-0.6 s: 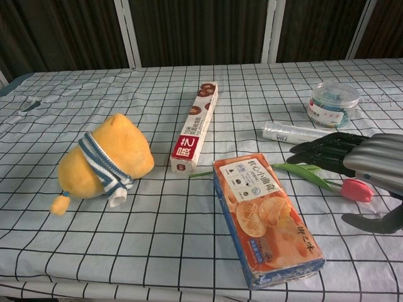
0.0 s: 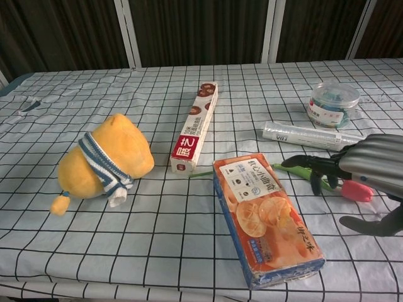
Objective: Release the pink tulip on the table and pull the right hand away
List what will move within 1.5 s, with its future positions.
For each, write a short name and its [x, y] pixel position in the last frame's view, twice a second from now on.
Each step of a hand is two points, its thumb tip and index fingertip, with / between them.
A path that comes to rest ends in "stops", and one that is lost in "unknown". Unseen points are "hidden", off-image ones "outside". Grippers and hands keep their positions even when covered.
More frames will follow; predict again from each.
five-fingered robot hand: [340, 220]/[281, 164] [332, 210]/[276, 182] [347, 193]/[296, 162] [402, 148]/[377, 103]

